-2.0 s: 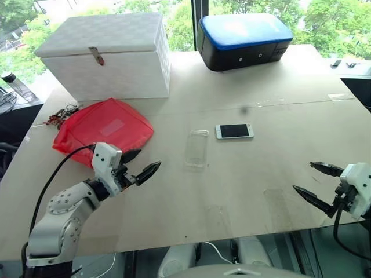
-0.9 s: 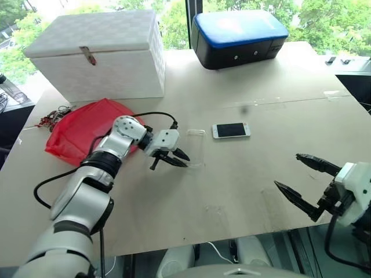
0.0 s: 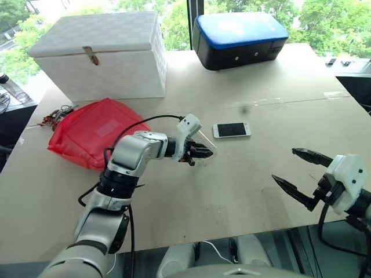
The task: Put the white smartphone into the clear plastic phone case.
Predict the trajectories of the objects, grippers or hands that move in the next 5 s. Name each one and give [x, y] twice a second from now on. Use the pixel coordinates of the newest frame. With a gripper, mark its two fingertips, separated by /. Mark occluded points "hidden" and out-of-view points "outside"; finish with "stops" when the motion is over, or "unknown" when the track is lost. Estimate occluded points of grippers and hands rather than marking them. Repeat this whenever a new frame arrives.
clear plastic phone case: [200, 146] [199, 143] [203, 142] [206, 155] [212, 158] [213, 159] [215, 159] [218, 159] [212, 159] stops
white smartphone: [231, 130] [233, 130] [237, 130] [232, 129] [232, 129] [233, 129] [241, 127] [254, 126] [285, 145] [282, 147] [285, 145]
left gripper: [212, 152]/[213, 154] [195, 142]/[192, 158] [199, 147]/[198, 150] [210, 161]/[210, 163] [220, 149]/[231, 165] [180, 149]/[191, 172] [165, 151]/[180, 174] [165, 149]/[183, 171] [172, 147]/[188, 167] [176, 147]/[190, 167] [176, 147]/[190, 168]
right gripper: [292, 149]/[271, 175] [289, 169]/[273, 199] [294, 168]/[276, 198] [288, 156]/[267, 180] [273, 136]/[257, 158] [246, 122]/[236, 142] [245, 120]/[237, 137] [259, 119]/[250, 133] [292, 141]/[272, 147] [296, 162]/[277, 173] [287, 154]/[273, 167]

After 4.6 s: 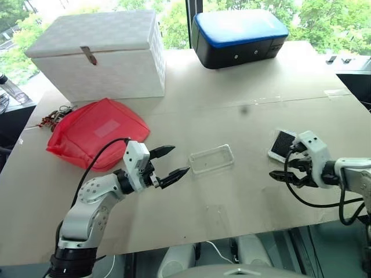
clear plastic phone case: [212, 159] [212, 159] [212, 159] [211, 159] [209, 160] [206, 160] stops
white smartphone: [284, 145] [285, 145] [286, 145] [275, 146] [242, 148] [212, 158] [211, 158] [211, 159] [211, 160] [209, 159] [208, 157]
left gripper: [176, 147]/[190, 167] [176, 147]/[190, 168] [176, 147]/[190, 168] [174, 151]/[189, 171] [171, 155]/[187, 175] [166, 159]/[181, 180] [165, 160]/[181, 180] [165, 159]/[181, 180] [165, 160]/[181, 180] [164, 162]/[181, 181] [164, 164]/[180, 182]
right gripper: [288, 163]/[269, 174] [286, 151]/[274, 166] [285, 139]/[278, 157] [269, 135]/[268, 155] [232, 137]/[234, 156] [208, 149]/[209, 167] [207, 149]/[208, 168] [207, 150]/[207, 169] [206, 150]/[207, 171] [205, 149]/[205, 170] [204, 148]/[203, 169]

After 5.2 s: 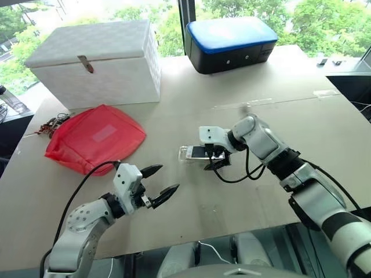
left gripper: [163, 165]/[180, 184] [167, 165]/[176, 177] [170, 166]/[173, 169] [166, 169]/[167, 171] [165, 169]/[166, 171] [164, 169]/[165, 171] [164, 169]/[165, 172] [166, 169]/[168, 171] [172, 164]/[173, 166] [178, 157]/[179, 159] [180, 155]/[181, 157]
right gripper: [204, 145]/[203, 169] [200, 148]/[200, 162] [196, 151]/[196, 156] [192, 155]/[192, 158] [199, 161]/[199, 164] [206, 167]/[206, 170] [197, 160]/[198, 162] [190, 154]/[190, 156] [212, 149]/[212, 151] [238, 142]/[238, 144] [226, 149]/[226, 151]

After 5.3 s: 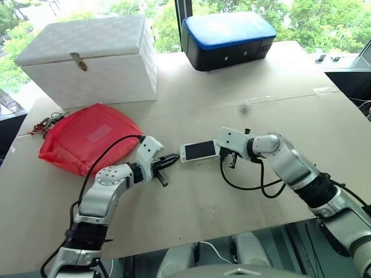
clear plastic phone case: [201, 151] [203, 152] [202, 152] [201, 152] [202, 152] [202, 153] [201, 155] [202, 155] [201, 156] [202, 158] [203, 159]
white smartphone: [201, 151] [203, 151] [202, 151] [201, 151] [202, 151] [202, 152] [201, 154] [202, 154] [201, 156] [202, 157] [203, 158]
left gripper: [179, 155]/[180, 156] [180, 156]/[181, 158] [180, 156]/[181, 158] [179, 153]/[181, 155] [185, 147]/[186, 148] [194, 151]/[195, 153] [193, 154]/[195, 156] [195, 155]/[196, 157] [194, 157]/[195, 159] stops
right gripper: [220, 148]/[220, 150] [227, 145]/[227, 148] [223, 146]/[223, 148] [222, 144]/[222, 146] [219, 136]/[219, 138] [212, 144]/[212, 147] [212, 149]/[212, 151] [216, 155]/[216, 157] [214, 156]/[214, 158] stops

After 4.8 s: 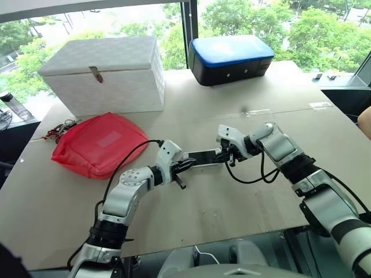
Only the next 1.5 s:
left gripper: [195, 159]/[197, 161] [197, 160]/[197, 162] [195, 160]/[197, 162] [165, 109]/[185, 118]
right gripper: [213, 159]/[213, 161] [214, 159]/[214, 162] [213, 159]/[213, 161] [236, 122]/[222, 134]

